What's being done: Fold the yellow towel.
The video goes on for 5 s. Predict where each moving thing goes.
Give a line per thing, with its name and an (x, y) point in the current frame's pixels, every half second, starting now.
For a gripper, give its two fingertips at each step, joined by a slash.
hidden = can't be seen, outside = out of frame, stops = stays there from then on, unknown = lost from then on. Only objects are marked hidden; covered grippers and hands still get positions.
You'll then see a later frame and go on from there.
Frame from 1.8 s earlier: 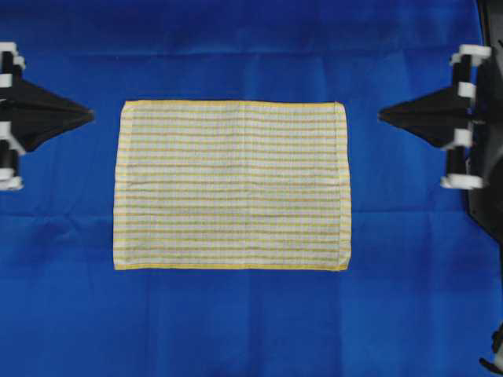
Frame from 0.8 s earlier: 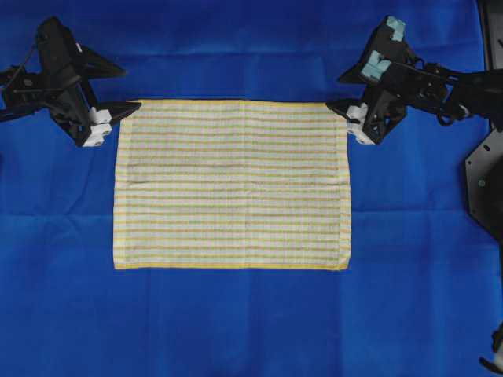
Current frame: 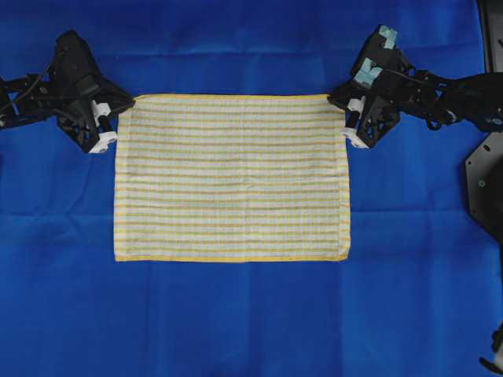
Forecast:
yellow striped towel: (232, 178) (233, 174) (233, 170) (233, 185) (232, 205) (231, 212) stops
robot's left gripper: (128, 100)/(130, 105) (136, 90)/(138, 95) (129, 84)/(132, 89) (125, 125)/(126, 131) (115, 183)/(114, 189) (113, 203)/(112, 210) (121, 210)/(120, 216) (121, 194)/(116, 240) (127, 147)/(130, 189) (131, 151)/(136, 190) (131, 161)/(135, 186)
robot's right gripper: (333, 99)/(337, 94) (334, 93)/(338, 87) (335, 88)/(339, 82) (342, 118)/(345, 113) (344, 185)/(346, 178) (343, 212)/(344, 205) (336, 234)/(336, 225) (335, 254)/(336, 211) (332, 187)/(343, 150) (332, 189)/(345, 154) (336, 182)/(342, 166)

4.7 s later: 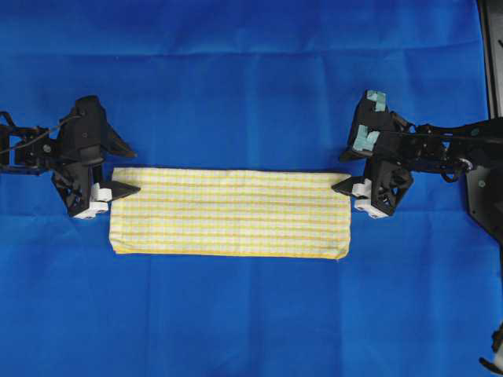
yellow striped towel: (230, 212) (230, 211) (233, 195) (236, 178) (233, 162) (235, 155) (250, 135) (278, 132) (292, 133) (309, 134) (285, 147)
robot's left gripper: (132, 152)/(137, 191) (130, 172)/(131, 179) (129, 173)/(130, 178) (129, 161)/(130, 166) (112, 153)/(112, 158) (135, 190)/(135, 195) (199, 221)/(198, 227) (288, 237)/(287, 243) (312, 238)/(311, 244) (329, 240)/(328, 245) (282, 250)/(281, 255)
robot's right gripper: (332, 188)/(345, 156) (338, 181)/(340, 175) (336, 173)/(338, 168) (349, 152)/(351, 146) (354, 146)/(355, 140) (335, 79)/(339, 74) (304, 28)/(308, 23) (278, 4)/outside (282, 7)/(286, 2) (314, 11)/(318, 7) (273, 33)/(277, 28)

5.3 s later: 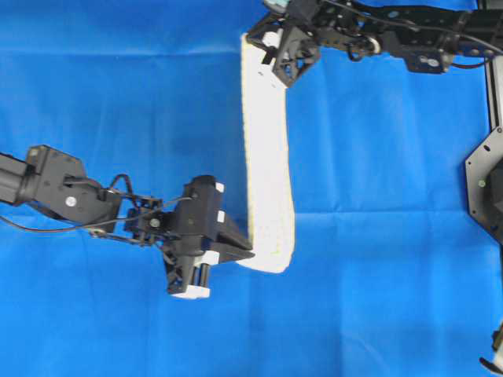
yellow striped towel: (266, 157) (252, 159) (242, 163) (237, 166) (237, 167) (237, 167) (237, 167) (237, 167) (237, 165) (235, 159) (236, 147)
robot's left gripper: (254, 250)/(253, 255) (238, 252)/(238, 257) (227, 236)/(224, 273) (182, 222)/(178, 255) (174, 151)/(174, 185) (173, 136)/(175, 169) (181, 78)/(190, 123) (190, 34)/(209, 71) (197, 36)/(213, 62) (204, 49)/(207, 54) (206, 33)/(209, 38)
robot's right gripper: (244, 34)/(247, 29) (229, 45)/(233, 40) (225, 63)/(240, 38) (272, 72)/(288, 43) (309, 101)/(321, 68) (305, 104)/(316, 70) (284, 67)/(303, 34) (264, 52)/(288, 23) (263, 62)/(286, 38) (272, 56)/(276, 51) (272, 38)/(277, 34)

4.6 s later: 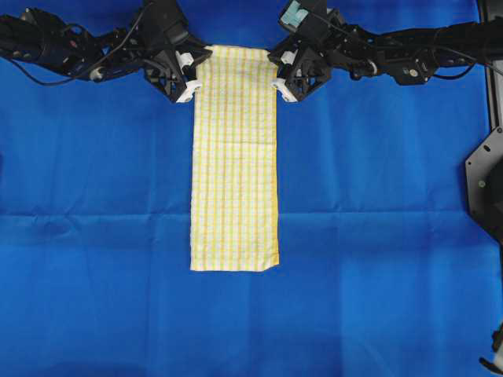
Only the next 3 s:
yellow striped towel: (235, 159) (236, 144) (236, 155) (236, 186) (235, 196) (234, 200) (234, 200)
robot's left gripper: (204, 49)/(207, 54) (206, 29)/(209, 34) (208, 58)/(210, 63) (209, 143)/(209, 149) (202, 211)/(201, 218) (202, 224)/(201, 230) (208, 228)/(205, 246)
robot's right gripper: (272, 55)/(276, 50) (273, 35)/(278, 31) (275, 55)/(280, 50) (281, 140)/(283, 134) (277, 203)/(279, 195) (270, 218)/(272, 211) (268, 227)/(270, 213)

